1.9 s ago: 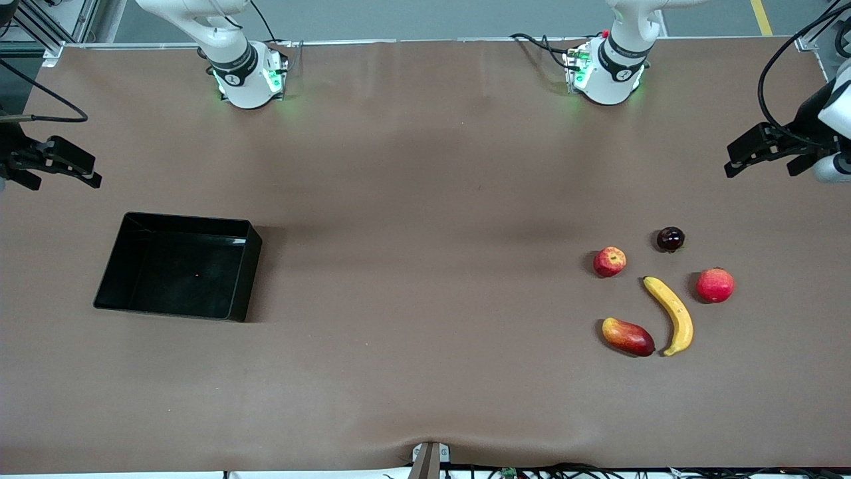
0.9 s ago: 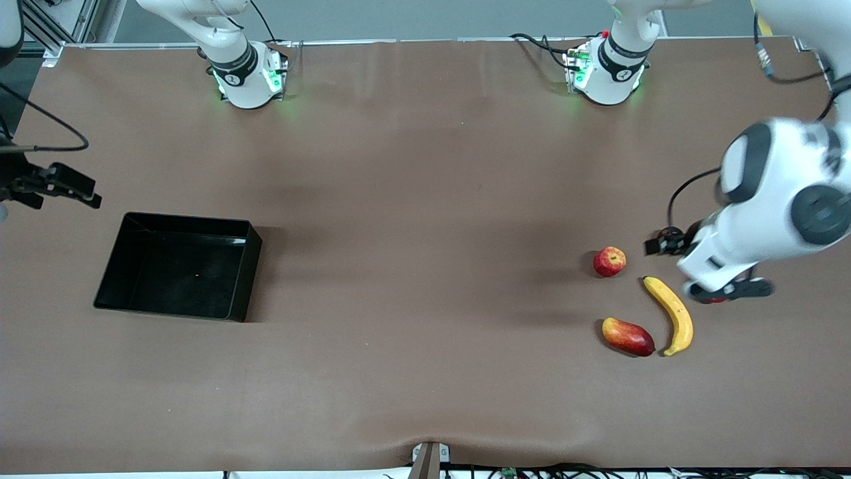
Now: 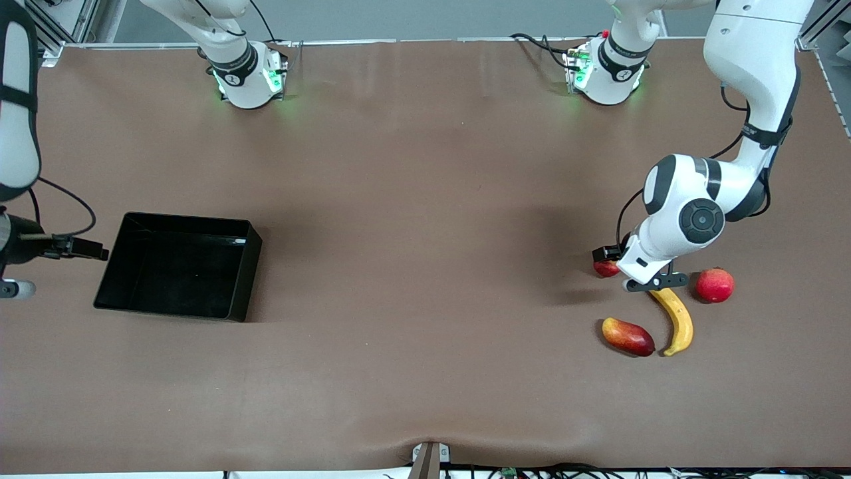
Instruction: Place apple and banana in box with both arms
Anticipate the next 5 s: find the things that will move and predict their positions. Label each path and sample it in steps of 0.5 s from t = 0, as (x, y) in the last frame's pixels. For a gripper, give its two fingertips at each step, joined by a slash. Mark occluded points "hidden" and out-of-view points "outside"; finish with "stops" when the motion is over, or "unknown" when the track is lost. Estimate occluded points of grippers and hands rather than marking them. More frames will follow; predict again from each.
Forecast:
black box: (178, 266) (178, 266) (178, 266) (178, 266) (178, 264) (184, 256) (204, 244) (272, 239) (354, 238) (418, 246) (448, 252)
red-yellow apple: (609, 261) (609, 262) (611, 267) (630, 266) (649, 260) (649, 255) (646, 253) (646, 251) (644, 245) (646, 240) (645, 237)
robot's left gripper: (600, 259)/(635, 254) (594, 264)/(628, 259) (597, 267)/(622, 264) (610, 267)/(640, 264) (635, 259)/(669, 255) (631, 253)/(666, 250) (630, 251)/(664, 248) (630, 251)/(664, 248) (628, 242)/(663, 239) (630, 239)/(665, 235) (631, 235)/(666, 232)
robot's right gripper: (60, 254)/(104, 255) (70, 270)/(109, 273) (74, 269)/(109, 272) (102, 265)/(122, 266) (112, 265)/(114, 265) (100, 261)/(102, 261) (129, 253)/(131, 253) (199, 248)/(201, 248) (281, 243)/(283, 243) (349, 248)/(351, 248) (379, 256)/(381, 256)

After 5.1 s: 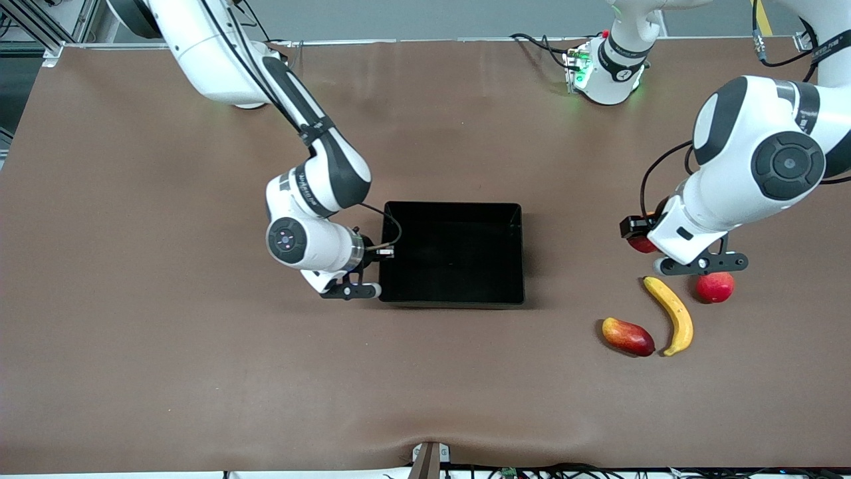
red-yellow apple: (645, 237) (641, 229) (621, 224) hidden hidden hidden hidden hidden hidden (480, 225) (480, 225)
robot's left gripper: (629, 235)/(664, 232) (624, 224)/(660, 222) (610, 222)/(646, 220) (555, 214)/(588, 212) (498, 217)/(527, 214) (487, 220)/(514, 217) (479, 222)/(505, 219) (468, 224)/(494, 221) (464, 226)/(489, 224) (476, 239)/(513, 236) (552, 266)/(597, 261)
robot's right gripper: (382, 256)/(384, 256) (383, 259)/(393, 259) (323, 259)/(357, 262) (212, 262)/(251, 266) (105, 255)/(155, 259) outside/(58, 206) (10, 155)/(73, 147) (18, 172)/(79, 166) (16, 172)/(77, 166) (21, 173)/(81, 167) (24, 174)/(84, 168)

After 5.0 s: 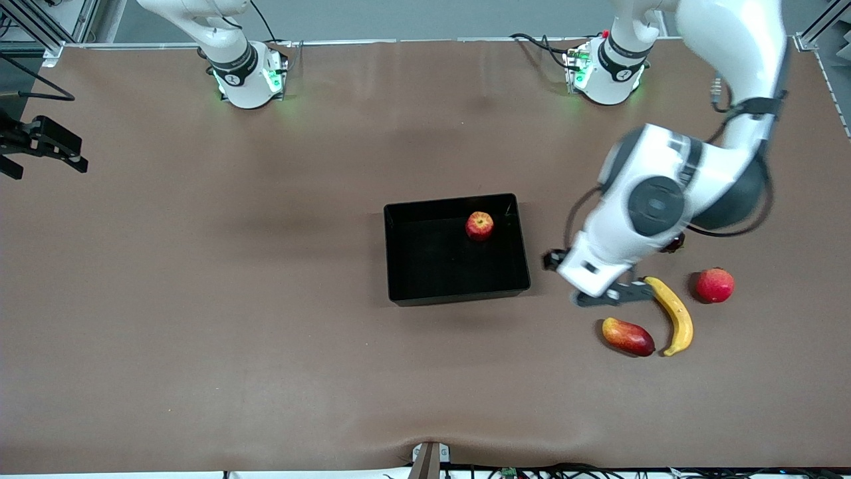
yellow banana: (673, 314) (673, 314) (673, 314) (673, 314) (673, 314) (673, 314) (673, 314) (681, 313) (672, 295) (558, 263) (493, 249)
robot's left gripper: (553, 266)/(597, 261) (603, 295)/(644, 286) (644, 317)/(684, 311) (661, 320)/(698, 312) (667, 320)/(702, 310) (667, 316)/(701, 306) (663, 314)/(683, 308) (676, 315)/(688, 312) (670, 296)/(684, 293) (558, 265)/(572, 260) (463, 241)/(476, 236)
robot's right gripper: (24, 174)/(84, 168) (24, 174)/(84, 168) (41, 172)/(99, 171) stops

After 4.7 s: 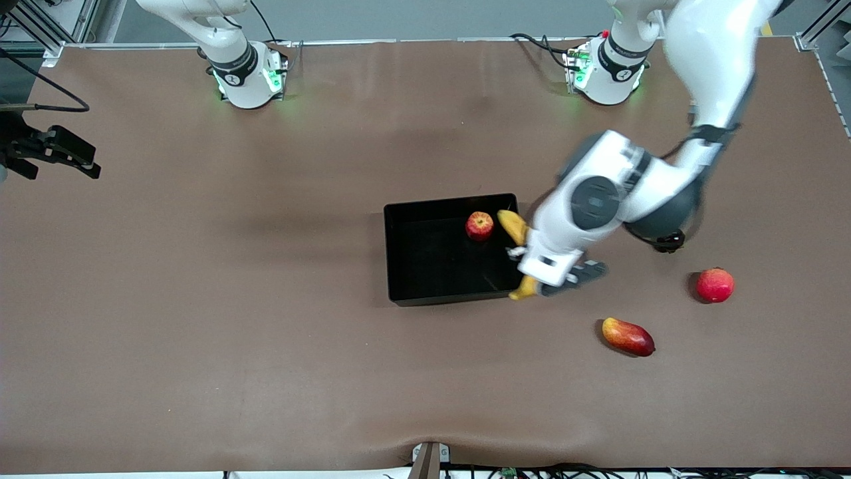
yellow banana: (524, 253) (480, 247) (437, 242) (436, 248) stops
robot's left gripper: (522, 254)/(536, 249) (448, 239)/(461, 234) (436, 244)/(448, 240) (434, 247)/(446, 243) (423, 258)/(452, 247) (467, 278)/(504, 261) (544, 279)/(586, 263) (640, 269)/(689, 254) (687, 232)/(744, 218) (714, 198)/(773, 192) (728, 172)/(788, 169)

